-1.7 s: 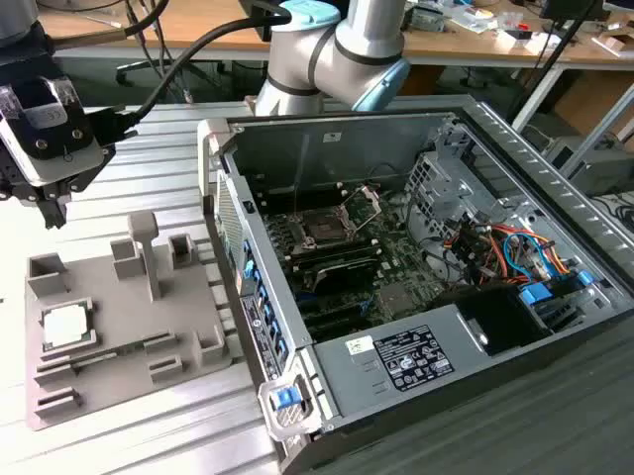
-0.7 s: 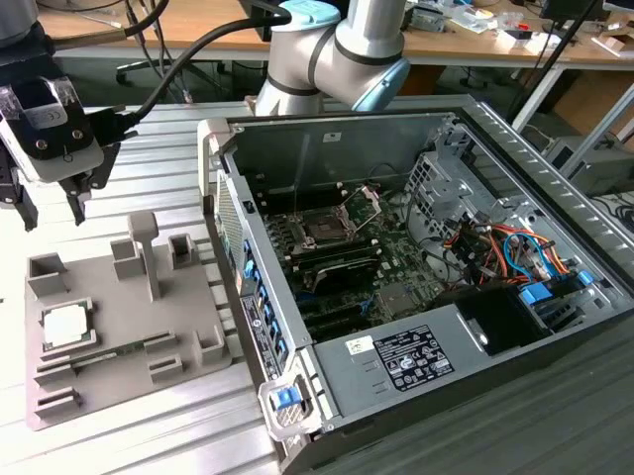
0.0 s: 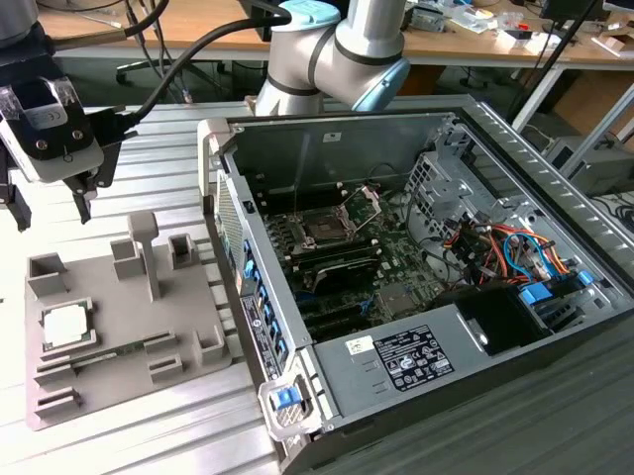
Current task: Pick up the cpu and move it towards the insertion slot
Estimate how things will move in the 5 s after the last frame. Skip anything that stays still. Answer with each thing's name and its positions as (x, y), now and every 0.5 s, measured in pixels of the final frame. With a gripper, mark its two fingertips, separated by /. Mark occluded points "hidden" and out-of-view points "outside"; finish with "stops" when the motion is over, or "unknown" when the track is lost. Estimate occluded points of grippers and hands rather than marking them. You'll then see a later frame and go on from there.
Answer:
gripper: (89, 221)/(36, 230) (89, 221)/(36, 230) (89, 225)/(36, 234) (89, 229)/(35, 238) (88, 233)/(33, 242) (86, 236)/(32, 245) (85, 239)/(31, 248) (84, 242)/(29, 251) (81, 245)/(26, 255) (80, 248)/(25, 258) (81, 250)/(26, 261)

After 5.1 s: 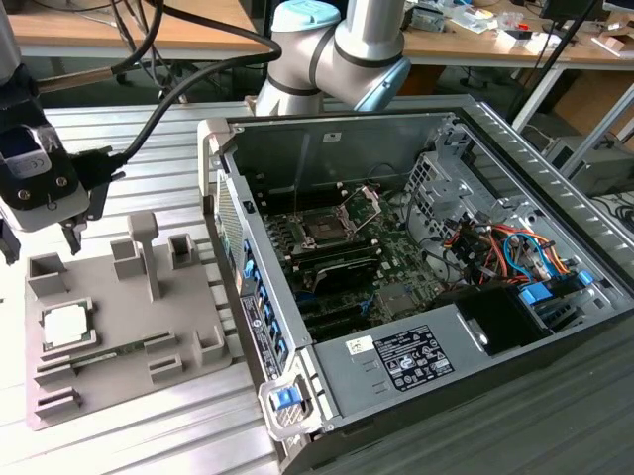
gripper: (81, 251)/(26, 261) (80, 254)/(26, 265) (79, 257)/(26, 270) (81, 265)/(28, 278) (83, 270)/(30, 283) (84, 274)/(32, 287) (85, 278)/(33, 291) (87, 282)/(36, 295) (88, 285)/(37, 298) stops

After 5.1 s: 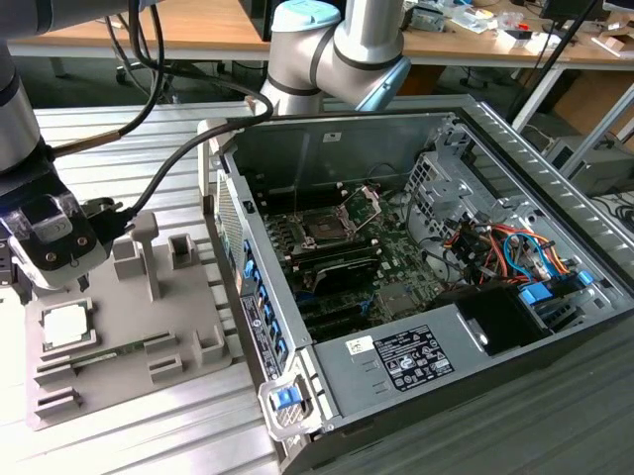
gripper: (89, 287)/(39, 301) (90, 289)/(40, 302) (90, 290)/(40, 303) (91, 292)/(41, 305) (91, 293)/(42, 307) (92, 295)/(42, 308) (92, 296)/(43, 310) (93, 297)/(44, 311) stops

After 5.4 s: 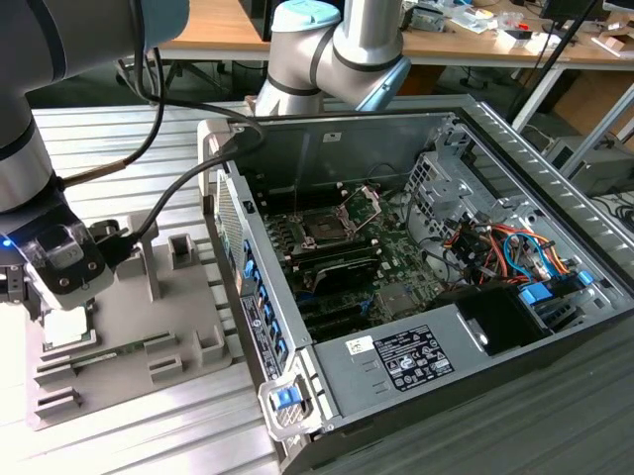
gripper: (95, 302)/(47, 316) (95, 304)/(48, 317) (96, 305)/(49, 319) (97, 306)/(50, 320) (97, 308)/(51, 321) (98, 309)/(52, 322) (98, 310)/(53, 324) stops

